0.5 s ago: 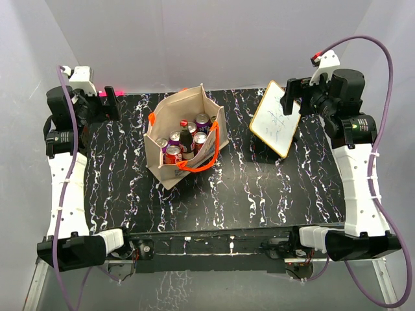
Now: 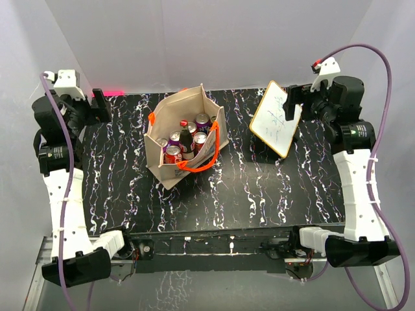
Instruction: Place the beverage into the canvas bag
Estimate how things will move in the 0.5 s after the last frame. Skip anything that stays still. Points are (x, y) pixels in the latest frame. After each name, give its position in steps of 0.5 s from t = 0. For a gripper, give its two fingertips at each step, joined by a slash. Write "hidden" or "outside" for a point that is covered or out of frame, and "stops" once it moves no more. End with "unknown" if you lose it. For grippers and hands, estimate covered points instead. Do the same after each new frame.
robot's right gripper: (285, 105)/(313, 100) (296, 103)/(326, 98)

